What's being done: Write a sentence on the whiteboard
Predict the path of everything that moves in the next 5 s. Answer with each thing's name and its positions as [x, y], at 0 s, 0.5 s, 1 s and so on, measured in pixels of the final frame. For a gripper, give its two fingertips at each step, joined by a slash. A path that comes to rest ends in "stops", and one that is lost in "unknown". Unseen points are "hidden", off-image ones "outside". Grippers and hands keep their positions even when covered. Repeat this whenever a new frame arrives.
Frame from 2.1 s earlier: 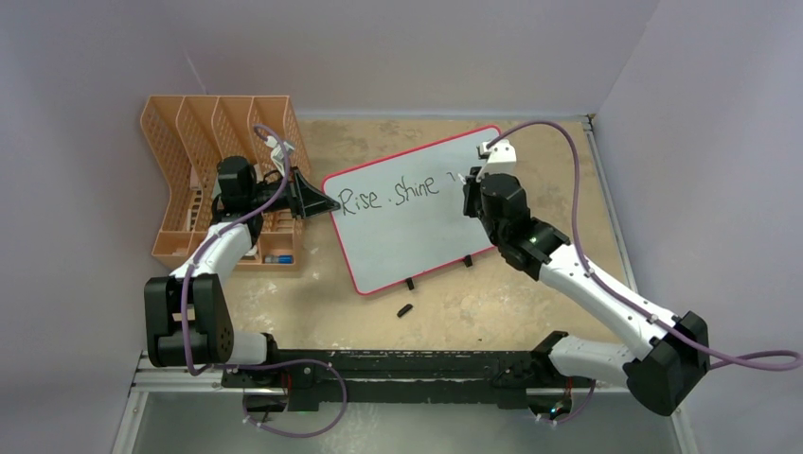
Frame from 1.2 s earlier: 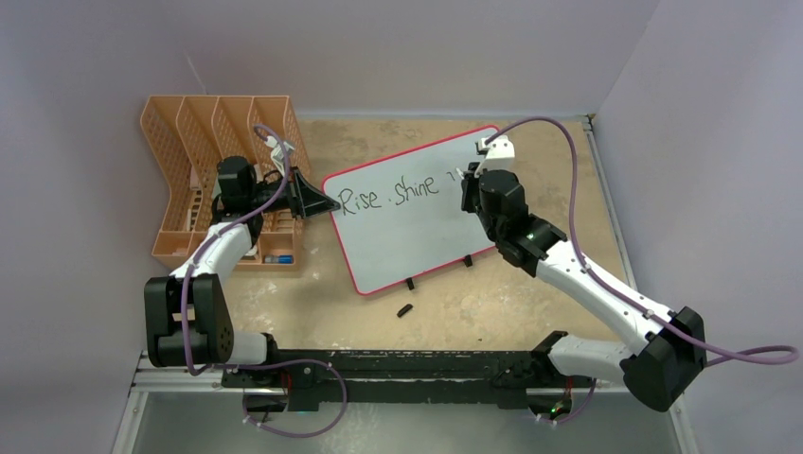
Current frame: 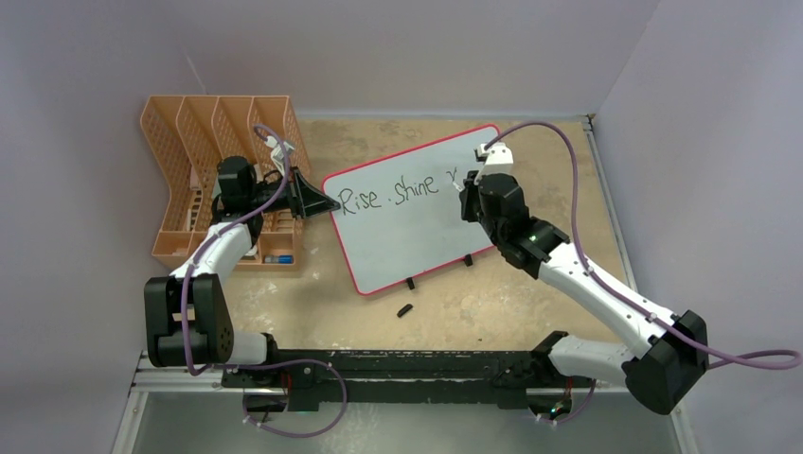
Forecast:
robot's right gripper: [463, 192]/[466, 192] [463, 197]/[467, 196] [471, 190]/[475, 190] [469, 185]/[473, 184] [470, 180]/[473, 180] [468, 181]/[471, 180] [468, 186]/[472, 186] [473, 187]/[477, 187] [475, 184]/[479, 184] [473, 180]/[477, 180] [470, 179]/[474, 179]

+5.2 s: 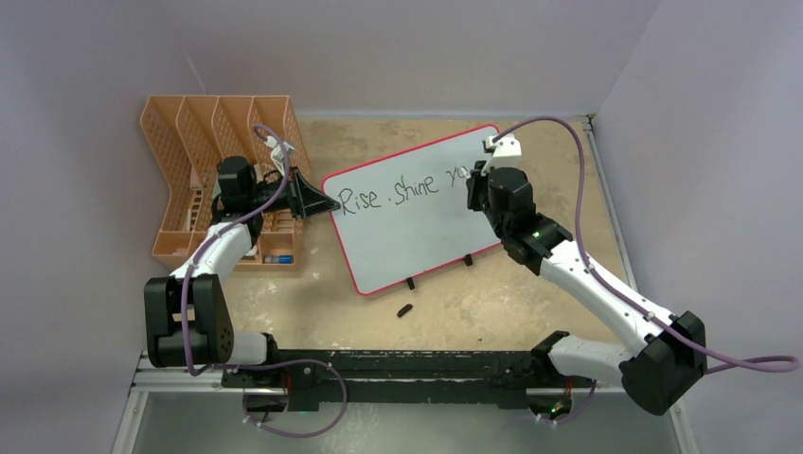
white marker pen: [473, 182] [472, 182] [480, 181] [489, 178] [483, 179] [480, 181] [479, 181] [480, 183] [482, 187] stops
robot's right gripper: [469, 179]/[473, 179] [467, 179]/[471, 179] [477, 177]/[481, 177] [486, 176]/[490, 176] [480, 177]/[484, 176] [478, 177]/[481, 177] [477, 178]/[481, 177] [477, 180]/[481, 179] [479, 185]/[483, 184] stops

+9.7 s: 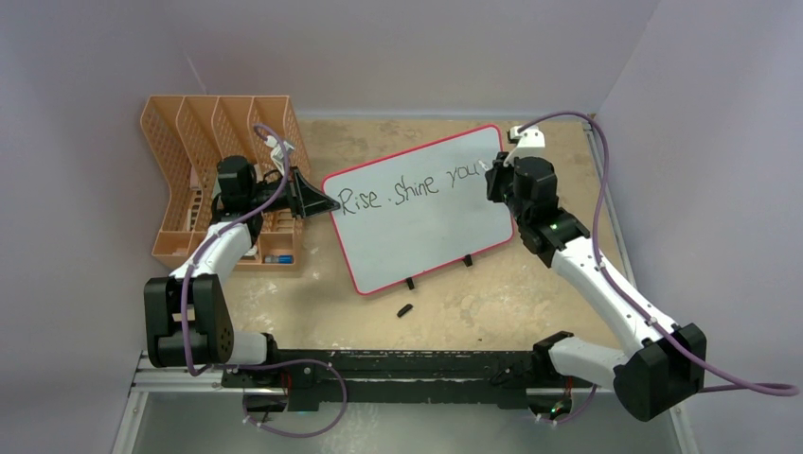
white marker pen: [491, 174] [492, 179] [493, 183] [493, 184] [494, 183] [494, 182] [494, 178] [494, 174] [498, 172] [488, 184] [456, 210]
robot's right gripper: [489, 172]/[493, 172] [490, 176]/[494, 176] [491, 181]/[494, 180] [491, 183]/[495, 183] [491, 183]/[495, 183] [492, 179]/[496, 179] [490, 176]/[494, 176] [492, 171]/[496, 171] [495, 169]/[499, 169] [499, 174]/[503, 174] [453, 206]/[456, 205]

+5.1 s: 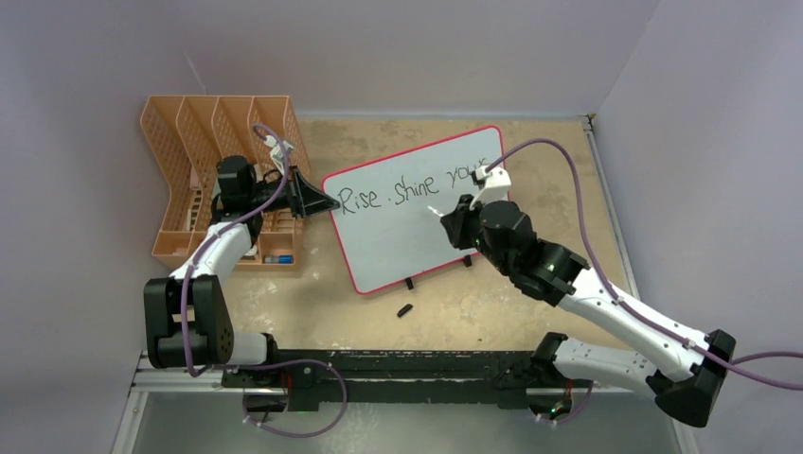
white marker pen: [447, 218] [423, 238] [413, 244] [414, 245] [412, 246] [410, 242] [409, 237] [407, 236] [405, 238] [405, 242] [404, 245]
robot's right gripper: [443, 217]/[447, 216] [418, 237]/[421, 236] [408, 242]/[412, 241] [410, 241]/[414, 241] [408, 242]/[412, 242] [407, 240]/[411, 240] [406, 233]/[410, 232] [404, 232]/[408, 232] [403, 234]/[407, 233] [404, 239]/[408, 238] [405, 243]/[409, 242]

